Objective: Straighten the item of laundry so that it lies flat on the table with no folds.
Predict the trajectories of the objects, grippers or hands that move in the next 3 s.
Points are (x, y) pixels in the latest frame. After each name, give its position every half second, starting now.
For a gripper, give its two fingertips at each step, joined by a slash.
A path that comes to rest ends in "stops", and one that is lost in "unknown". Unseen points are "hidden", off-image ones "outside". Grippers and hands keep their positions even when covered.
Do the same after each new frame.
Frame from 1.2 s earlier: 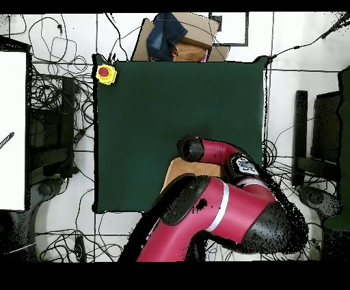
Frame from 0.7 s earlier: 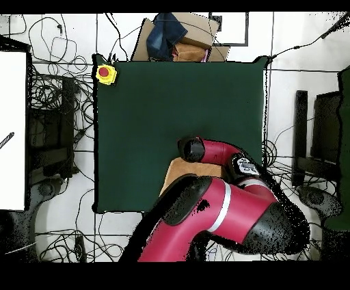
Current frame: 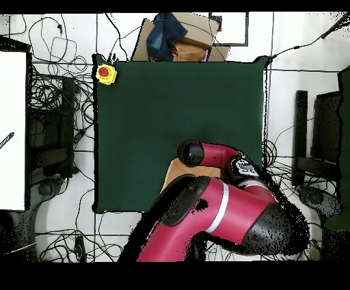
tan cloth: (201, 183) (201, 183) (202, 184) (204, 187) (207, 191) (208, 193) (208, 194)
gripper: (185, 150)/(193, 147) (185, 153)/(193, 150) (185, 154)/(193, 151) (187, 172)/(195, 169) (188, 200)/(197, 197) (199, 221)/(208, 217) (208, 226)/(218, 223)

